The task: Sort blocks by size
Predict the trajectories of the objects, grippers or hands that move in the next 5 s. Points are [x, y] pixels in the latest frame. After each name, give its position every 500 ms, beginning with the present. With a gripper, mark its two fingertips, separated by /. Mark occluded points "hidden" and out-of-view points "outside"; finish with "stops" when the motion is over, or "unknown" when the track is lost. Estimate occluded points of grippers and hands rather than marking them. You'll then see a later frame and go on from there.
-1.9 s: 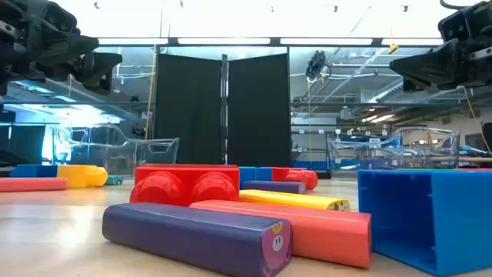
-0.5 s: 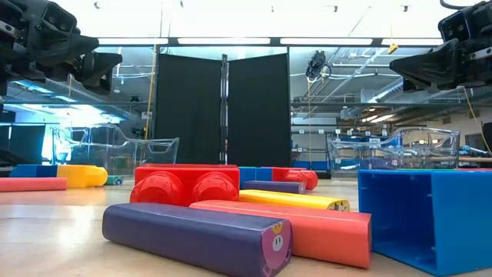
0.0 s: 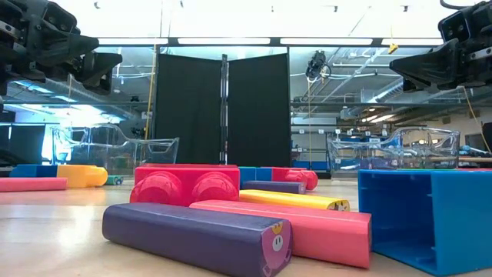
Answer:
robot's right gripper: [391, 67]/[389, 68] [391, 67]/[389, 68] [391, 67]/[389, 68] [391, 67]/[389, 68] [391, 67]/[389, 68] [391, 67]/[389, 68] [391, 67]/[389, 68] [390, 67]/[389, 68] [390, 67]/[389, 68] [390, 62]/[388, 63] [388, 34]/[386, 35]

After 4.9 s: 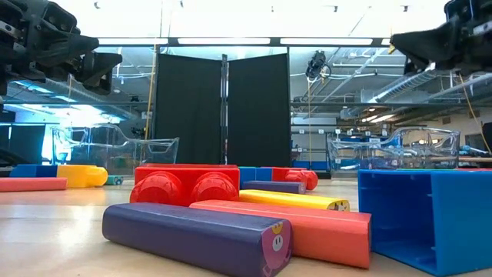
green toy brick: hidden hidden hidden hidden hidden hidden hidden hidden [420, 181] [416, 176] [409, 159]
robot's right gripper: [390, 41]/[388, 42] [372, 27]/[371, 28] [351, 40]/[350, 41] [348, 66]/[346, 70] [368, 91]/[361, 99] [411, 132]/[398, 136] [439, 163]/[419, 165] [441, 183]/[422, 183] [443, 196]/[424, 194] [440, 195]/[422, 194] [428, 171]/[411, 172]

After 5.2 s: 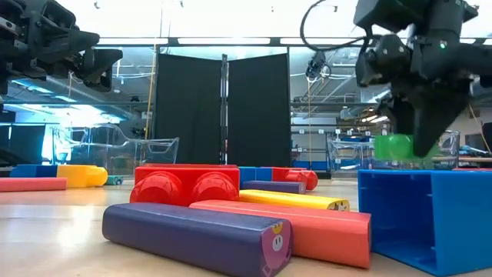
green toy brick: [405, 148] [375, 85] [380, 109] [384, 134] [389, 160] [387, 173] stops
robot's left gripper: [120, 54]/[99, 40] [120, 54]/[99, 40] [120, 54]/[99, 40] [120, 54]/[99, 40] [120, 54]/[99, 40] [120, 54]/[99, 40] [120, 54]/[99, 40] [120, 54]/[99, 40] [120, 54]/[99, 40] [120, 54]/[99, 40] [130, 37]/[116, 22]
robot's right gripper: [419, 155]/[403, 158] [376, 87]/[370, 96] [347, 64]/[352, 70] [375, 132]/[384, 133] [385, 167]/[396, 167] [381, 160]/[393, 161] [387, 135]/[396, 137] [398, 102]/[398, 102] [390, 89]/[390, 89] [378, 96]/[378, 96] [360, 81]/[360, 81]

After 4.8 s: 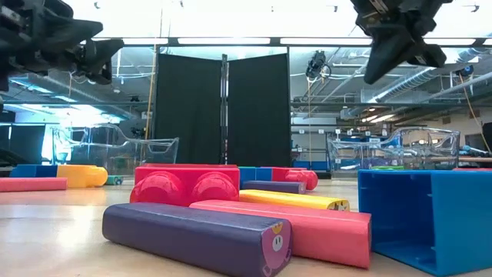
long coral pink block: [31, 184] [31, 184] [31, 184] [31, 184] [31, 184] [31, 184] [32, 184] [33, 185] [34, 185] [36, 179] [47, 152]
robot's left gripper: [124, 42]/[106, 28] [133, 35]/[122, 20] [148, 44]/[141, 31] [182, 48]/[180, 38] [140, 73]/[139, 63] [50, 114]/[53, 109] [14, 169]/[21, 167] [12, 192]/[18, 192] [10, 192]/[14, 192] [4, 191]/[8, 188] [23, 155]/[28, 148]
robot's right gripper: [367, 83]/[367, 83] [356, 84]/[356, 84] [343, 82]/[343, 83] [345, 83]/[345, 83] [345, 83]/[345, 83] [344, 82]/[344, 82] [339, 78]/[339, 79] [335, 76]/[336, 77] stops

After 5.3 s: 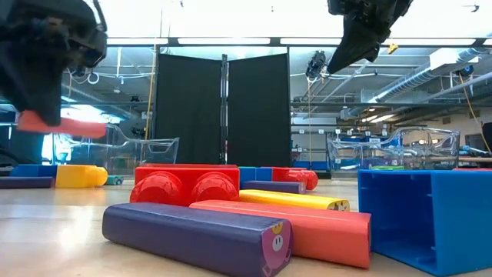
long coral pink block: [61, 125] [134, 91] [128, 101] [128, 142] [128, 147] [128, 151] [127, 165] [125, 174] stops
robot's left gripper: [51, 127]/[57, 123] [125, 94]/[129, 90] [119, 104]/[124, 104] [121, 144]/[126, 144] [120, 154]/[127, 154] [120, 154]/[127, 154] [119, 154]/[128, 155] [120, 154]/[130, 154] [120, 150]/[130, 151] [134, 120]/[143, 117] [161, 92]/[163, 87]
robot's right gripper: [330, 71]/[330, 72] [315, 58]/[316, 59] [310, 54]/[310, 55] [310, 55]/[310, 56] [310, 55]/[310, 56] [310, 55]/[310, 56] [310, 55]/[310, 56] [310, 55]/[310, 56] [310, 55]/[310, 56] [310, 55]/[310, 56] [296, 41]/[296, 42]

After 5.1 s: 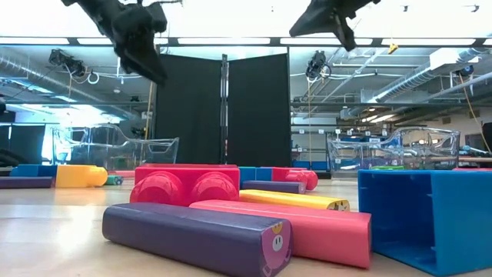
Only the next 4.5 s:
red toy brick: [277, 175] [277, 175] [277, 175] [277, 175] [277, 175] [277, 171] [278, 155] [293, 128] [330, 84] [373, 124]
robot's left gripper: [166, 85]/[167, 78] [169, 72]/[168, 62] [176, 50]/[172, 38] [153, 47]/[146, 31] [150, 45]/[142, 28] stops
robot's right gripper: [289, 34]/[290, 35] [283, 36]/[283, 37] [253, 42]/[253, 43] [277, 129]/[282, 130] [270, 155]/[285, 156] [269, 179]/[286, 180] [273, 179]/[283, 179] [281, 118]/[290, 121] [323, 75]/[332, 78] [373, 134]/[385, 136]

